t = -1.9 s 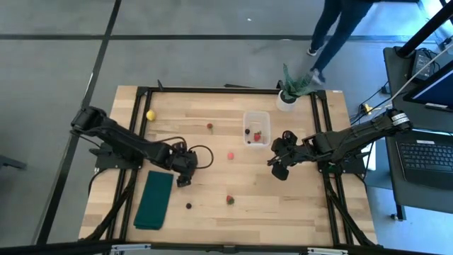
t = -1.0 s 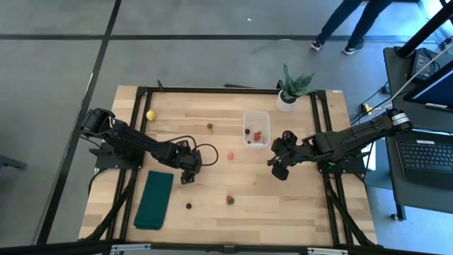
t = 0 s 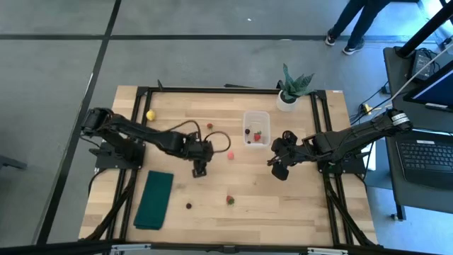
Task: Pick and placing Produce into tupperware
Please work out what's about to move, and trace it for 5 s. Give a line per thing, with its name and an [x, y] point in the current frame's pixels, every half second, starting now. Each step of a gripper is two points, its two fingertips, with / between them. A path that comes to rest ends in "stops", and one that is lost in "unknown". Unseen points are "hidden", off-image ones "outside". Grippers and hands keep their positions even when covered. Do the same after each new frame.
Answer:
large strawberry: hidden [246, 116] [251, 127] [254, 135] [253, 135] stops
robot's left gripper: [207, 151]/[209, 159] [241, 114]/[243, 123] [257, 127]/[258, 135] [256, 128]/[258, 135] [254, 128]/[256, 136] [254, 128]/[256, 137] [254, 117]/[254, 131] [211, 106]/[210, 119] [214, 109]/[211, 120] [219, 108]/[218, 120] [215, 114]/[211, 125]
robot's right gripper: [268, 162]/[272, 151] [267, 157]/[273, 147] [271, 155]/[276, 145] stops

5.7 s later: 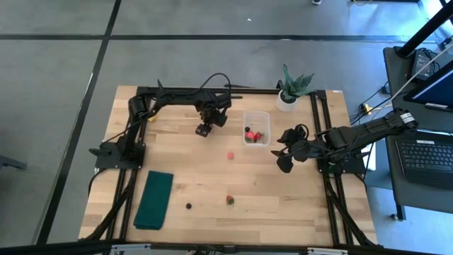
robot's left gripper: [213, 121]/[209, 130] [212, 123]/[208, 130] [211, 125]/[209, 129] [210, 124]/[209, 127] [238, 120]/[237, 123] [257, 124]/[257, 127] [253, 128]/[252, 132] [254, 127]/[253, 135] [241, 120]/[239, 132] [232, 140]/[231, 152] [231, 147]/[232, 157]

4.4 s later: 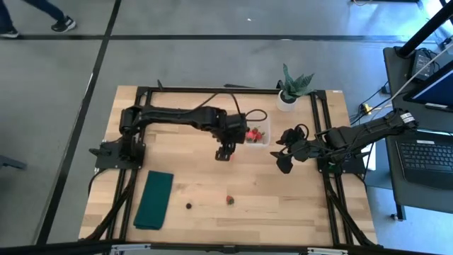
robot's left gripper: [235, 139]/[233, 150] [232, 145]/[233, 156] [232, 150]/[232, 160] [233, 149]/[233, 158] [233, 150]/[234, 157] [234, 149]/[234, 157] [234, 148]/[235, 160] [232, 145]/[234, 157] [229, 149]/[230, 160] [227, 149]/[228, 160] [225, 151]/[226, 159]

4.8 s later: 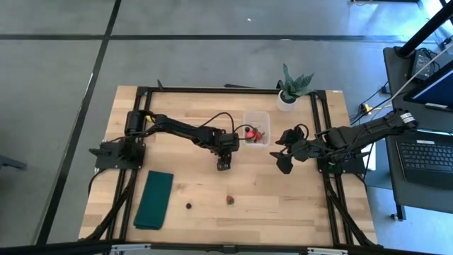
robot's left gripper: [226, 150]/[227, 160] [225, 152]/[226, 158] [227, 152]/[227, 156] [245, 138]/[245, 142] [256, 129]/[257, 133] [258, 129]/[259, 135] [259, 126]/[259, 136] [237, 146]/[235, 161] [221, 182]/[219, 199] [201, 191]/[205, 207] [189, 196]/[197, 210]

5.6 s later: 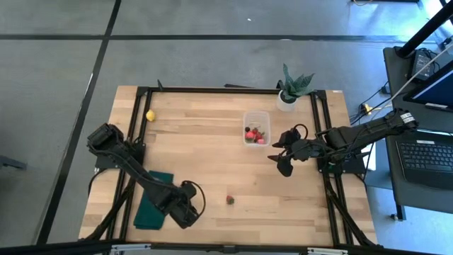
robot's left gripper: [184, 200]/[193, 211] [184, 200]/[194, 210] [185, 200]/[195, 210] [186, 201]/[194, 209] [186, 203]/[193, 210] [188, 203]/[192, 207] [190, 202]/[192, 205] [221, 163]/[224, 167] [244, 126]/[246, 129] [249, 130]/[252, 134] [259, 129]/[261, 134]

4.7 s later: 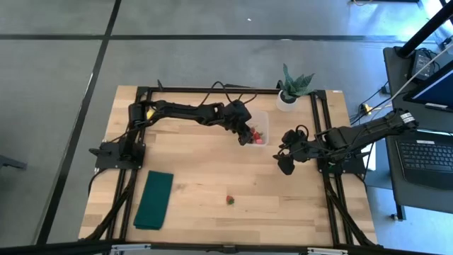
robot's left gripper: [251, 129]/[254, 134] [267, 122]/[268, 128] [268, 128]/[265, 138] [232, 142]/[229, 156] [211, 159]/[212, 174] [187, 167]/[189, 181] [175, 174]/[174, 187] [173, 179]/[171, 192] stops
robot's right gripper: [273, 157]/[279, 148] [273, 157]/[279, 148] [273, 157]/[279, 148] [265, 166]/[266, 153] [254, 186]/[251, 172] [239, 194]/[240, 181] [226, 201]/[233, 190] [226, 202]/[234, 192] [226, 203]/[234, 193] [226, 206]/[234, 196] [225, 208]/[232, 197]

